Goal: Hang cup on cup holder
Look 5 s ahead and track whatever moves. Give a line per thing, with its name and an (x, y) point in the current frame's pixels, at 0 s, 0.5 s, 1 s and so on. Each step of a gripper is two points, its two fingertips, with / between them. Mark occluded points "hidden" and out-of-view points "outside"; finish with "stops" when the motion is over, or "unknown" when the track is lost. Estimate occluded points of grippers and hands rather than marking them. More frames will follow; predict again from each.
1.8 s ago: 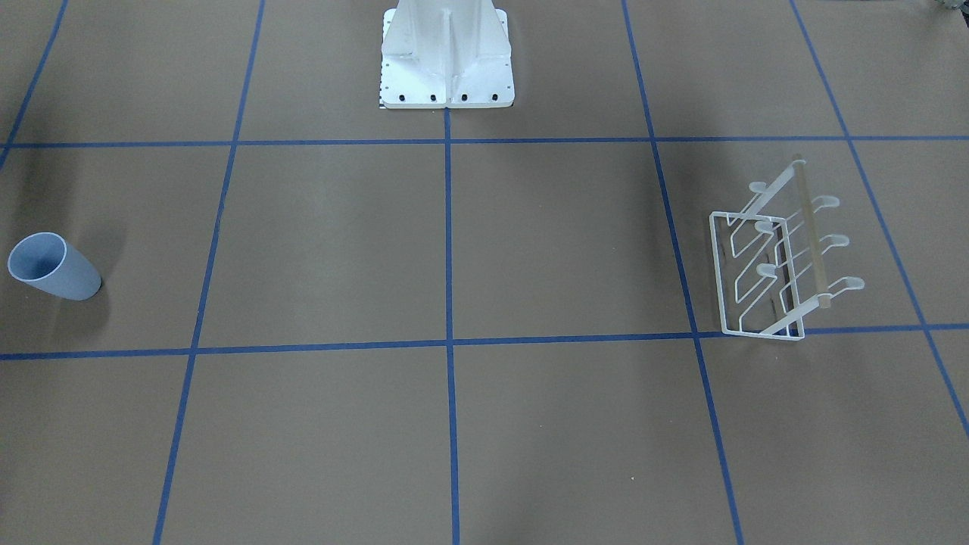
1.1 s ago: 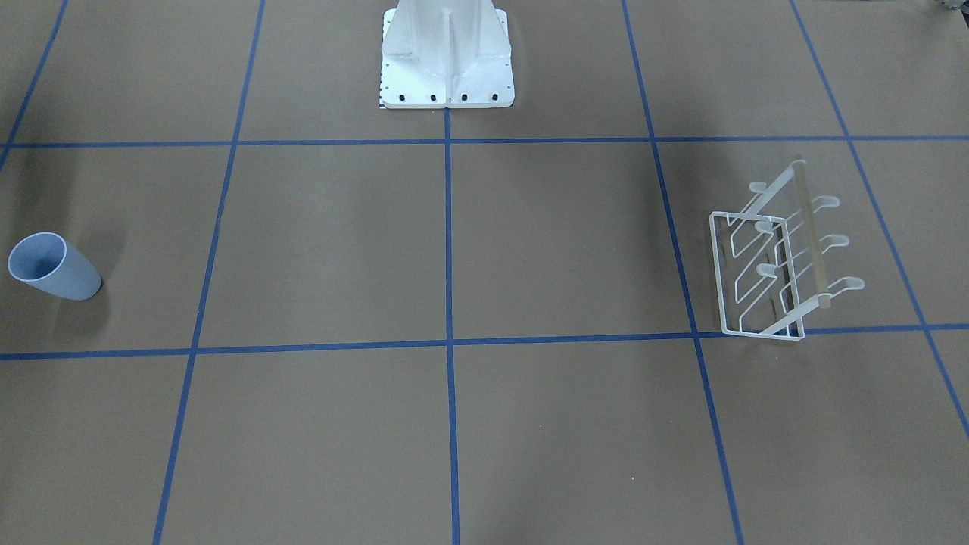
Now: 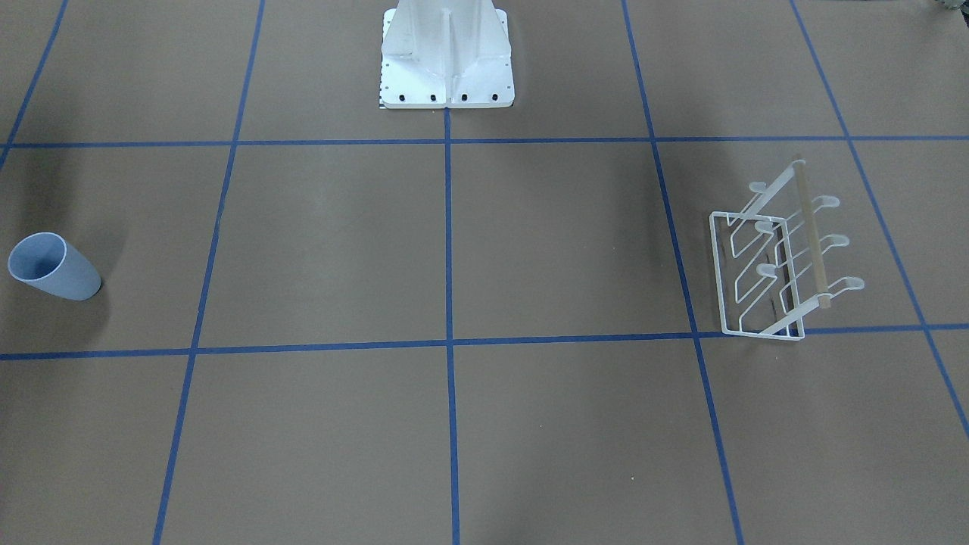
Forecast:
light blue cup: (55, 266) (55, 266) (55, 266) (55, 266) (55, 266) (67, 262) (103, 249) (138, 235) (187, 210) (269, 156) (351, 102)
robot's left gripper: outside outside outside outside outside outside outside outside outside (924, 223)/(872, 204) (793, 198)/(755, 166)
robot's right gripper: outside outside (2, 265)/outside (34, 263)/outside (42, 263)/outside (33, 276)/(25, 279) (57, 268)/(55, 269) (93, 250)/(90, 252) (152, 222)/(150, 224) (250, 173)/(249, 176) (332, 126)/(331, 129)

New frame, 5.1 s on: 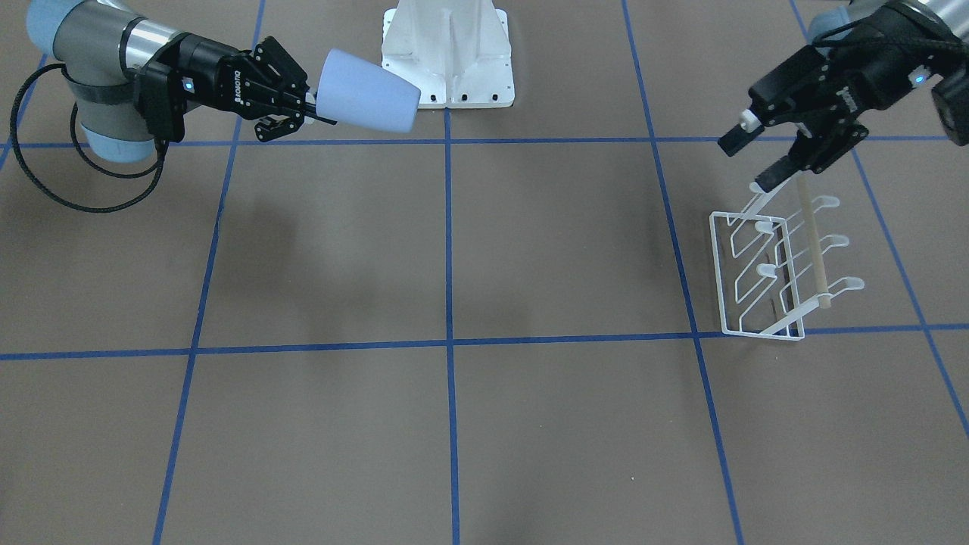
light blue cup: (366, 92) (392, 61) (403, 46) (408, 37) (410, 34) (411, 30) (412, 30) (411, 32) (411, 34) (446, 68) (481, 103)
robot's left gripper: (761, 189)/(724, 155) (584, 141)/(552, 96) (516, 108)/(497, 60) (478, 91)/(463, 46) (466, 79)/(451, 33) (456, 67)/(440, 20) (452, 60)/(437, 12) (447, 58)/(434, 23) (451, 57)/(437, 22) (459, 62)/(446, 29) (494, 91)/(481, 58)
robot's right gripper: (342, 119)/(342, 121) (371, 90)/(371, 93) (382, 75)/(382, 78) (389, 64)/(389, 68) (390, 58)/(390, 62) (390, 58)/(390, 62) (390, 59)/(390, 62) (389, 40)/(390, 62) (368, 6)/(373, 82) (334, 40)/(335, 113) (279, 85)/(275, 153)

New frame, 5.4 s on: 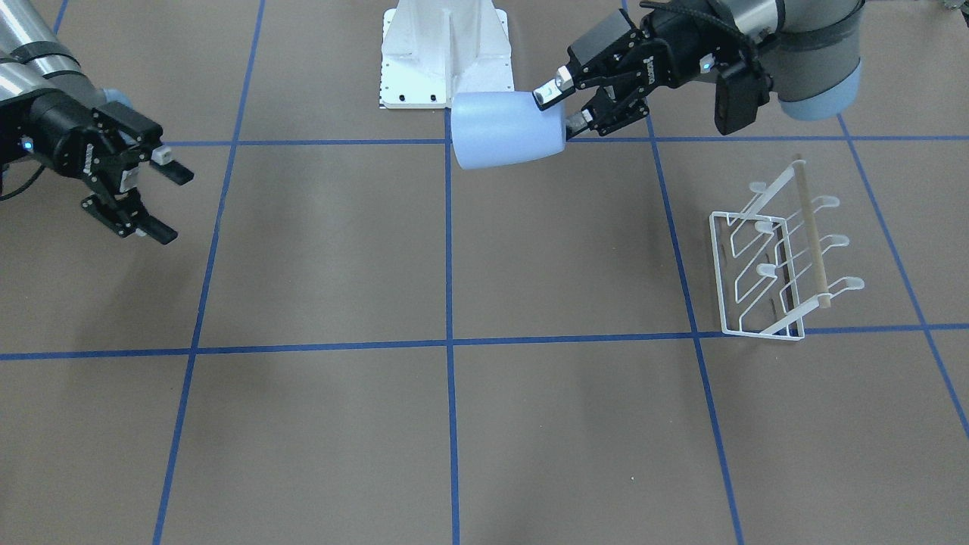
light blue cup: (507, 129) (617, 186) (722, 239) (757, 240) (791, 240) (800, 245) (792, 253) (775, 266) (754, 281) (744, 289) (745, 289)
robot's left gripper: (550, 137)/(535, 106) (645, 196)/(617, 172) (782, 227)/(741, 208) (879, 221)/(824, 211) (866, 227)/(814, 221) (844, 230)/(794, 225) (836, 241)/(788, 236) (823, 248)/(776, 244) (841, 250)/(777, 246) (918, 235)/(843, 233) outside
robot's right gripper: (197, 182)/(182, 236) (54, 288)/(0, 323) outside outside outside outside outside outside outside outside outside

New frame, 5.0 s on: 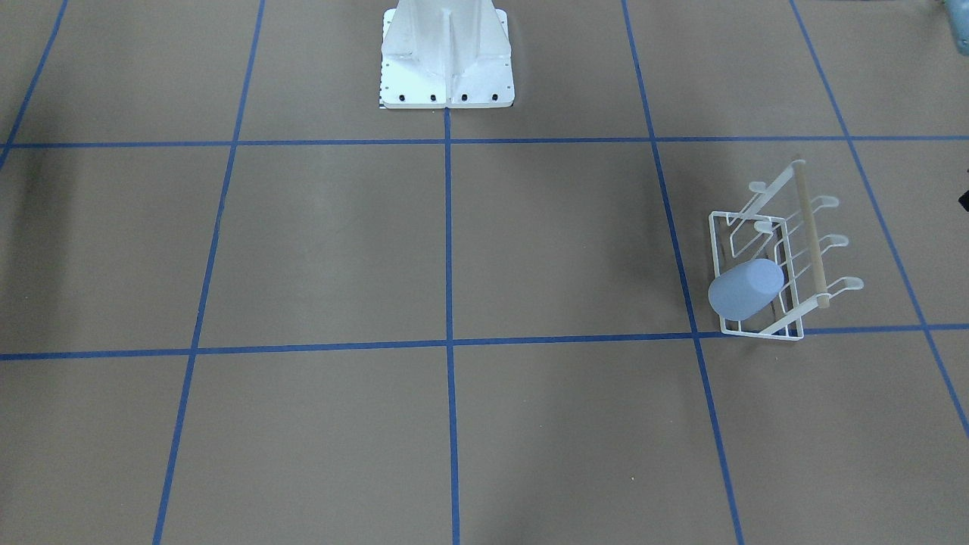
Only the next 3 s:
robot's left gripper: outside/(965, 208) outside outside stops

